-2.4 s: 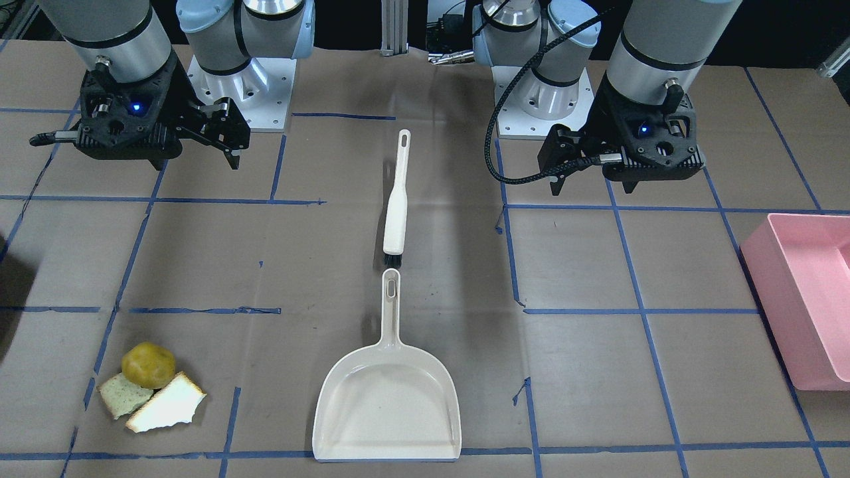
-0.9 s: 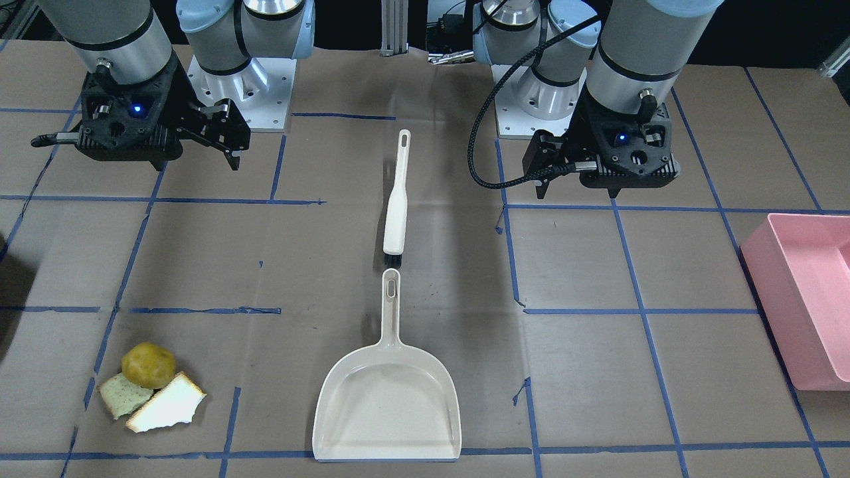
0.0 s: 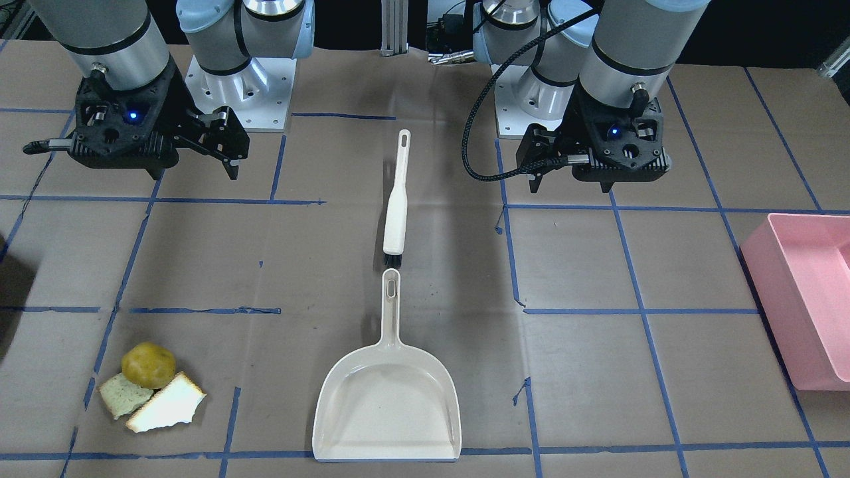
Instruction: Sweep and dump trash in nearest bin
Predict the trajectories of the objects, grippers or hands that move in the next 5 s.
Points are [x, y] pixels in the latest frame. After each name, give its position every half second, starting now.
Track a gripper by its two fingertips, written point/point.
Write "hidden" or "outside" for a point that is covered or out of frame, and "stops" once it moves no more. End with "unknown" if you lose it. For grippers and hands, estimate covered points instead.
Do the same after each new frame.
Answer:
white hand brush with dark bristles: [396, 204] [396, 204] [396, 204] [396, 204] [396, 204] [396, 204] [396, 204] [396, 204] [396, 204] [421, 202] [454, 200]
robot's left gripper: [600, 188]/[535, 189] [562, 186]/[499, 189] [513, 168]/[460, 173] [495, 177]/[445, 181] [458, 185]/[410, 186] [431, 181]/[388, 181] [424, 176]/[382, 174] [421, 165]/[380, 162] [415, 159]/[386, 156] [403, 159]/[391, 158] [436, 141]/[423, 140]
robot's right gripper: [234, 176]/[164, 176] [287, 222]/[217, 222] [342, 259]/[276, 263] [298, 272]/[231, 273] [289, 273]/[221, 274] [281, 276]/[213, 276] [280, 275]/[212, 275] [279, 275]/[211, 275] [279, 273]/[211, 273] stops

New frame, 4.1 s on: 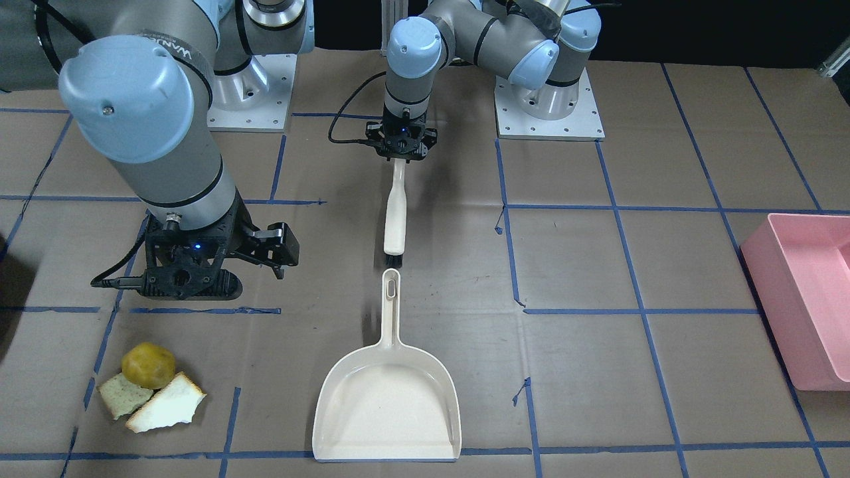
white hand brush with dark bristles: [396, 204] [429, 202] [461, 199] [499, 208] [533, 227] [542, 237] [552, 246] [556, 251] stops
robot's left gripper: [412, 158]/[386, 156] [406, 159]/[393, 158] [447, 137]/[433, 135] [508, 145]/[493, 145] [531, 163]/[515, 163] [551, 179]/[536, 179] [553, 187]/[537, 188] [546, 184]/[531, 184] stops
robot's right gripper: [279, 273]/[211, 273] [280, 272]/[212, 272] [288, 270]/[219, 271] [314, 267]/[247, 270] [373, 272]/[312, 278] [411, 308]/[357, 315] [421, 308]/[368, 314] [416, 310]/[364, 311] [416, 307]/[366, 309] [417, 315]/[368, 317] [413, 316]/[370, 318]

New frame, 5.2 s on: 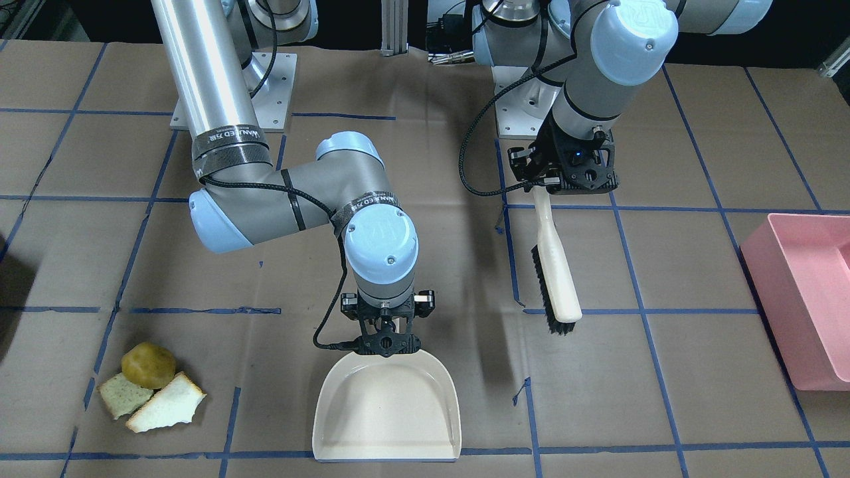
white hand brush with dark bristles: [552, 254] [553, 255] [553, 257] [552, 259] [550, 261] [545, 265] [525, 279] [486, 301] [426, 335] [366, 368] [345, 382]
white dustpan: [388, 388] [389, 390] [378, 388] [342, 378] [305, 367] [259, 355] [169, 334] [103, 323] [62, 323] [22, 323] [21, 332]
robot's left gripper: [542, 187]/[527, 187] [542, 186]/[528, 186] [542, 192]/[527, 193] [543, 195]/[528, 196] [539, 196]/[524, 197] [535, 196]/[520, 197] [527, 202]/[512, 202] [483, 226]/[467, 227] [441, 254]/[424, 254] [387, 283]/[370, 281] [355, 291]/[338, 289]
robot's right gripper: [408, 317]/[372, 318] [398, 319]/[380, 319] [396, 321]/[378, 321] [390, 315]/[370, 316] [333, 287]/[312, 291] [244, 268]/[223, 276] [131, 249]/[110, 260] [38, 243]/[18, 257] outside outside outside

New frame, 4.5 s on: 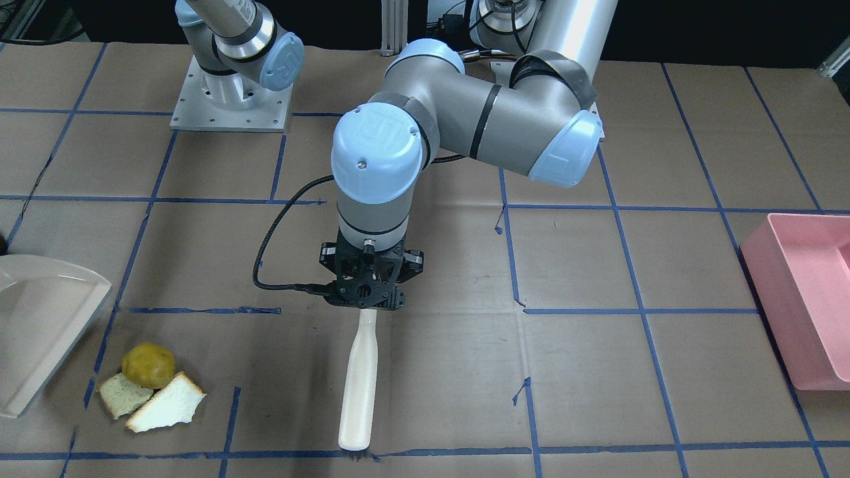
white hand brush with dark bristles: [361, 370] [344, 383] [327, 395] [310, 404] [294, 399] [273, 394] [246, 389] [219, 384] [207, 377] [187, 377] [164, 377]
white dustpan: [19, 323] [21, 333] [24, 343] [28, 352] [40, 356] [46, 359] stops
white bread slice: [167, 405] [167, 405] [167, 405] [167, 405] [167, 405] [168, 405] [168, 406] [169, 406] [167, 407] [149, 414] [127, 420]
small greenish bread piece: [125, 394] [125, 394] [125, 394] [125, 394] [125, 394] [126, 395] [127, 395] [129, 396] [133, 397] [123, 401] [107, 406]
robot's left gripper: [383, 284]/[366, 282] [354, 292]/[337, 290] [342, 312]/[325, 310] [339, 315]/[323, 313] [330, 317]/[314, 315] [310, 320]/[294, 317] [288, 328]/[273, 325] [263, 324]/[249, 320] [254, 319]/[240, 314] [241, 311]/[228, 306] [216, 319]/[203, 314]

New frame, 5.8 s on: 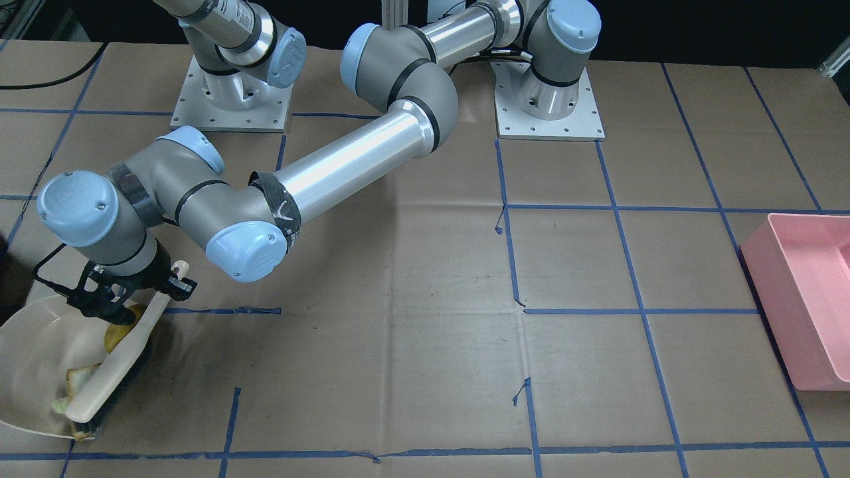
white hand brush with dark bristles: [126, 355] [128, 340] [130, 326] [135, 313] [156, 313] [178, 313] [183, 314] [178, 316] [164, 317] [131, 317] [102, 317]
yellow potato-like lump: [129, 328] [131, 322] [133, 317] [135, 312] [137, 311] [140, 310] [140, 309] [140, 308] [128, 309] [99, 311] [84, 314]
small greenish bread piece: [73, 398] [74, 397] [76, 396] [78, 394] [84, 390] [89, 386] [93, 385] stops
robot's left gripper: [182, 296]/[168, 291] [165, 279]/[151, 273] [160, 265]/[145, 259] [182, 249]/[167, 244] [200, 247]/[184, 244] [212, 246]/[197, 245] [209, 238]/[194, 238] [202, 238]/[187, 239] [174, 238]/[158, 240] [138, 240]/[121, 240] [111, 235]/[93, 235]

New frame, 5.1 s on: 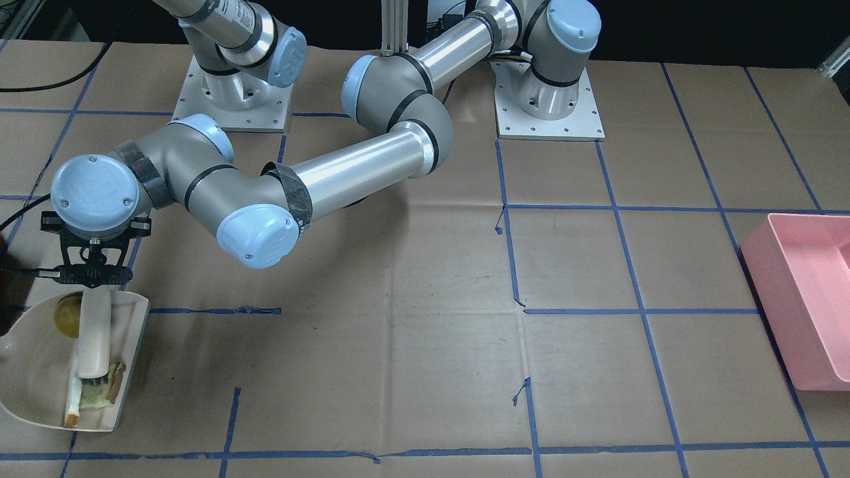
white hand brush with dark bristles: [96, 317] [123, 311] [156, 308] [192, 307] [225, 307] [247, 309] [270, 312] [288, 328] [306, 348] [349, 347] [394, 332]
white dustpan: [61, 358] [61, 358] [59, 361] [56, 364] [49, 364] [33, 354] [17, 345] [9, 310] [4, 267] [1, 246] hidden
yellow potato-like lump: [81, 315] [105, 313] [114, 313] [112, 315] [103, 312] [81, 301] [58, 290] hidden hidden hidden hidden
white bread slice: [76, 390] [89, 388] [92, 389] [88, 393] [78, 393] [54, 385] [31, 378] hidden hidden hidden hidden
small greenish bread piece: [100, 386] [99, 386] [97, 388] [95, 391] [86, 391] [65, 383] [44, 375] hidden hidden hidden hidden
robot's left gripper: [111, 235]/[93, 234] [146, 233]/[128, 232] [176, 228]/[158, 227] [218, 223]/[199, 222] [253, 225]/[235, 225] [277, 225]/[258, 225] [300, 221]/[281, 220] [308, 231]/[288, 230] [320, 254]/[300, 254] [356, 260]/[337, 260] [407, 236]/[390, 238]

